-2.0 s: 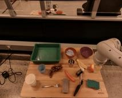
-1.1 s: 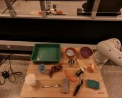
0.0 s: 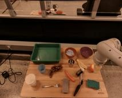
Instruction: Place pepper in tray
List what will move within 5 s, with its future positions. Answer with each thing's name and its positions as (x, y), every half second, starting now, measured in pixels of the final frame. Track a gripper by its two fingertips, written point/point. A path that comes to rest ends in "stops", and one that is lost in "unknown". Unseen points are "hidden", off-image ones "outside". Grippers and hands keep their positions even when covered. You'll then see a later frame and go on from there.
robot's right gripper: (95, 71)/(92, 57) (95, 71)/(92, 57) (95, 71)/(92, 57) (93, 73)/(89, 59) (88, 77)/(83, 63) (85, 79)/(79, 65) (84, 80)/(78, 66) (80, 80)/(74, 67) (78, 82)/(73, 68) (78, 84)/(72, 70) (78, 84)/(72, 70)

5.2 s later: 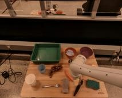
red chili pepper: (69, 76) (69, 76) (69, 76) (69, 76) (69, 76) (69, 76) (69, 76) (69, 77) (68, 77) (67, 78) (66, 79)
gray rectangular eraser: (66, 86) (66, 86) (66, 86) (66, 86) (66, 86) (66, 86) (66, 86) (66, 86) (66, 86) (65, 86) (65, 88)
robot's right gripper: (75, 84)/(70, 70) (74, 84)/(68, 71) (73, 84)/(67, 71) (73, 83)/(67, 71) (73, 83)/(68, 71) (73, 83)/(68, 71) (74, 83)/(68, 72) (73, 82)/(68, 73) (72, 81)/(68, 73) (71, 78)/(70, 76) (71, 79)/(69, 76)

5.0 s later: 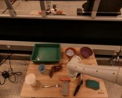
red chili pepper: (66, 79) (65, 78) (64, 76) (60, 76) (56, 76) (55, 75) (50, 71) (47, 68) (46, 66) (44, 60) (43, 57)
robot's right gripper: (71, 79)/(69, 76) (69, 77)/(68, 75) (68, 76)/(67, 73) (67, 75)/(65, 72) (62, 75)/(60, 72) (62, 75)/(60, 72) (55, 71)/(54, 68) (53, 67)/(51, 64) (52, 66)/(51, 63) (48, 60)/(47, 57) (48, 57)/(47, 54)

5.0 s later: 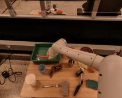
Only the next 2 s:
red chili pepper: (43, 57) (43, 57) (44, 55) (44, 54) (45, 53)
robot's right gripper: (48, 57)/(47, 54) (48, 57)/(47, 54) (48, 56)/(47, 53) (48, 53)/(48, 51) (49, 55)/(47, 49)

